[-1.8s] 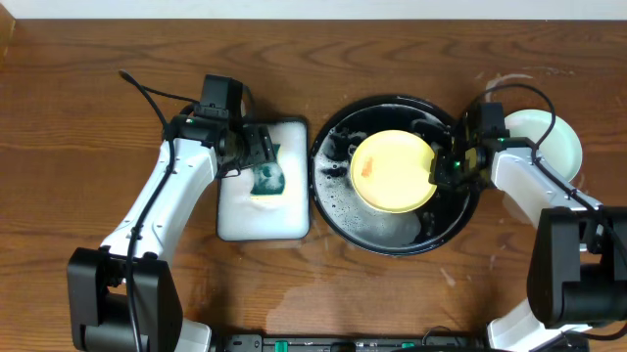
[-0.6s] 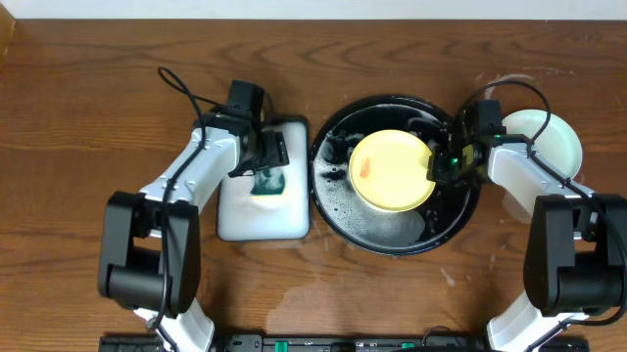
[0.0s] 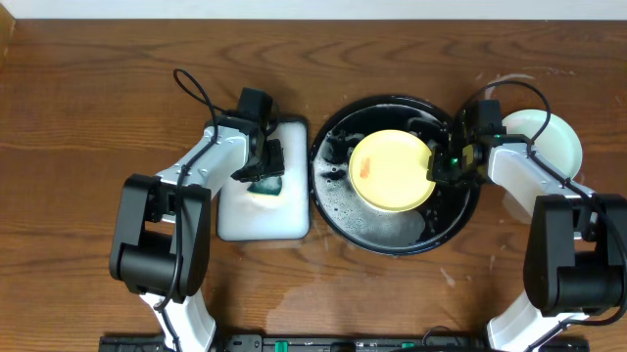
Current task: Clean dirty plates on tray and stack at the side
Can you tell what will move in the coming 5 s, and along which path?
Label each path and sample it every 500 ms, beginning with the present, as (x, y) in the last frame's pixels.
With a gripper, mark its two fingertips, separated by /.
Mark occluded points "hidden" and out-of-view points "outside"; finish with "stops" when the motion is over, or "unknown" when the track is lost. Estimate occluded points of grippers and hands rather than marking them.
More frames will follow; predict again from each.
green and yellow sponge: (265, 176) (265, 177) (265, 177) (265, 166) (265, 168) (265, 172) (265, 175) (264, 177) (264, 178) (265, 173) (266, 158)
robot's left gripper: (258, 172)/(276, 168) (257, 174)/(276, 170) (263, 173)/(269, 171) (262, 160)/(268, 158) (260, 162)/(272, 159) (252, 176)/(274, 169) (250, 176)/(276, 170) (252, 172)/(277, 166) (255, 179)/(271, 175) (262, 174)/(265, 173) (265, 156)/(269, 156)

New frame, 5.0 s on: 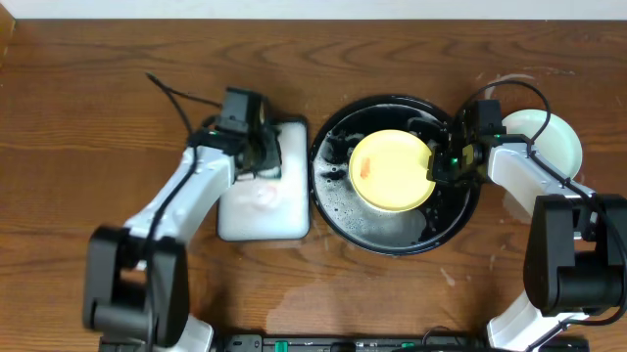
green and yellow sponge: (266, 158) (262, 137) (265, 162) (310, 163) (356, 164) (389, 165) (371, 166) (363, 145) (362, 141) (362, 159) (355, 165)
yellow plate: (392, 170) (392, 170) (392, 170) (391, 170) (390, 170) (389, 170) (387, 169) (387, 169) (379, 173) (366, 180) (366, 180)
robot's left gripper: (265, 156)/(269, 156) (258, 138)/(262, 137) (262, 160)/(266, 159) (307, 148)/(311, 147) (364, 166)/(368, 165) (394, 168)/(397, 167) (366, 170)/(370, 170) (353, 139)/(357, 138) (361, 144)/(373, 141) (350, 158)/(372, 153) (335, 162)/(359, 159)
robot's right gripper: (432, 173)/(432, 173) (432, 173)/(432, 173) (432, 173)/(432, 173) (431, 173)/(431, 173) (428, 173)/(428, 173) (427, 172)/(427, 172) (425, 173)/(425, 173) (425, 173)/(425, 173) (414, 175)/(414, 175) (404, 178)/(404, 178) (404, 178)/(404, 178)

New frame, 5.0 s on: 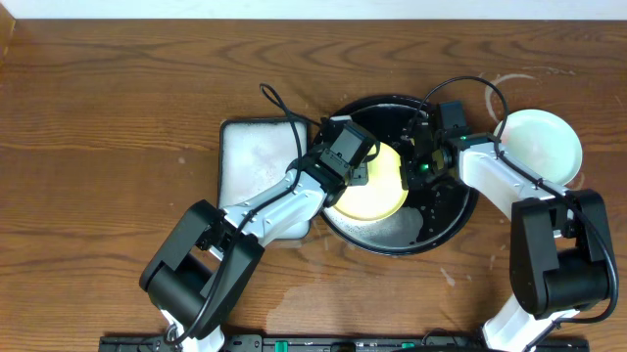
green and yellow sponge: (355, 165) (354, 160) (352, 162) (353, 164) (357, 169) (360, 182) (352, 177) (342, 163) (356, 169) (343, 175) (309, 153)
robot's left gripper: (335, 162)/(359, 159) (335, 146)/(360, 145) (331, 150)/(351, 149) (329, 155)/(355, 155) (345, 160)/(348, 160) (357, 181)/(360, 181) (332, 169)/(335, 169) (306, 145)/(310, 145) (351, 169)/(355, 169) (323, 168)/(326, 168) (292, 137)/(296, 136)

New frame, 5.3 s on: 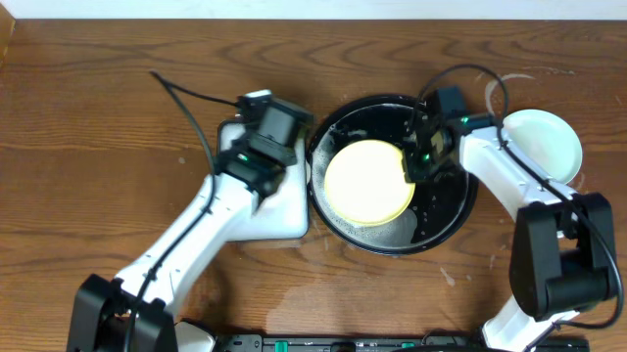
green and yellow sponge: (288, 140) (271, 156) (257, 169) (255, 174) (250, 178) (246, 178) stops
yellow plate: (369, 183) (388, 153) (405, 129) (408, 128) (408, 130) (405, 132) (400, 135) (403, 135) (407, 135) (407, 139) (417, 145)
robot's left gripper: (259, 141)/(263, 140) (250, 163)/(253, 162) (247, 168)/(250, 166) (237, 175)/(261, 168) (232, 171)/(264, 161) (226, 165)/(260, 154) stops
robot's right gripper: (412, 173)/(412, 173) (446, 133)/(446, 133) (436, 113)/(436, 113) (440, 110)/(440, 110) (441, 111)/(441, 111) (438, 110)/(438, 110) (434, 114)/(434, 114) (434, 115)/(434, 115) (439, 115)/(439, 115) (431, 122)/(431, 122) (467, 120)/(467, 120)

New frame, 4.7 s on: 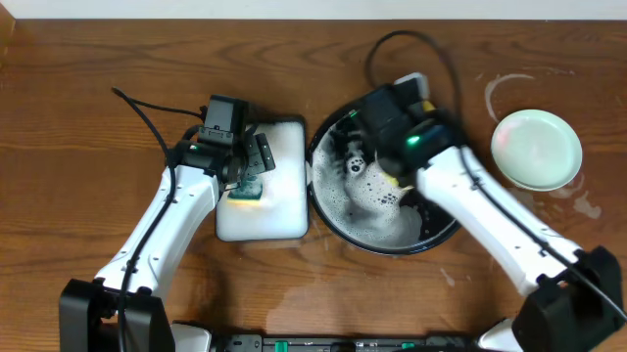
yellow plate: (408, 140) (423, 149) (492, 121) (538, 145) (550, 153) (538, 149) stops
robot's right gripper: (446, 122)/(446, 122) (463, 128)/(463, 128) (552, 129)/(552, 129) (617, 170)/(617, 170) (578, 187)/(583, 192) (558, 149)/(587, 182) (500, 169)/(545, 197) (468, 220)/(512, 247) (467, 214)/(511, 238) (434, 209)/(476, 203) (423, 218)/(465, 200)

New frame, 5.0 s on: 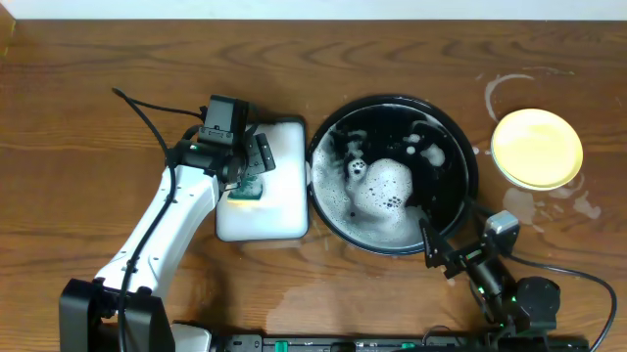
robot's left gripper: (224, 166)/(263, 153) (224, 166)/(263, 153) (224, 166)/(263, 153) (224, 166)/(263, 153) (222, 173)/(261, 162) (212, 144)/(256, 143) (180, 171)/(225, 168) (177, 188)/(223, 187) (172, 193)/(219, 192) (165, 203)/(210, 197) (166, 203)/(210, 198)

